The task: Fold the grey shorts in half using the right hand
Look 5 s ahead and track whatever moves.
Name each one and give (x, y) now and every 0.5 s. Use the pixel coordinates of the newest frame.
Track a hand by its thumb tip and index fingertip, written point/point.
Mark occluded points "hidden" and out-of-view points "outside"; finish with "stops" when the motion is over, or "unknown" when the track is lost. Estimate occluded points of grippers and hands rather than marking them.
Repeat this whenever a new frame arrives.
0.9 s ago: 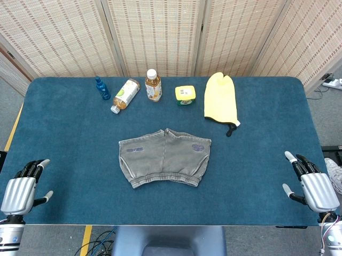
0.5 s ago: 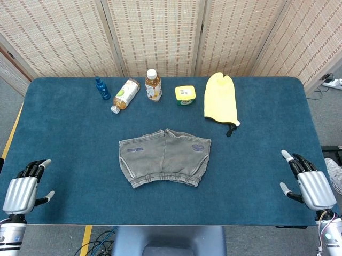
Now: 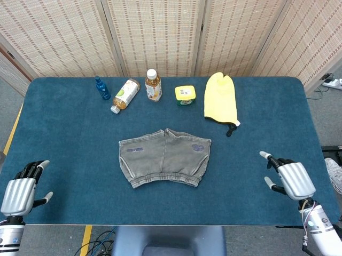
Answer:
grey shorts: (165, 158) (165, 158) (165, 158) (165, 158) (165, 158) (173, 158) (196, 162) (188, 162) (180, 162) (176, 162) (175, 162)
left robot hand: (51, 194)/(48, 162) (45, 196)/(41, 164) (43, 196)/(39, 164) (42, 197)/(37, 165) (41, 197)/(36, 165) (40, 198)/(35, 166) (43, 196)/(38, 164) (40, 197)/(34, 164) (37, 197)/(31, 165) (35, 199)/(28, 167) (35, 199)/(28, 167)
right robot hand: (266, 179)/(261, 153) (230, 174)/(223, 161) (216, 170)/(208, 157) (207, 168)/(198, 156) (204, 166)/(196, 158) (218, 165)/(212, 158) (243, 164)/(236, 156) (212, 160)/(205, 153) (181, 162)/(173, 157) (166, 168)/(159, 163) (164, 170)/(146, 157)

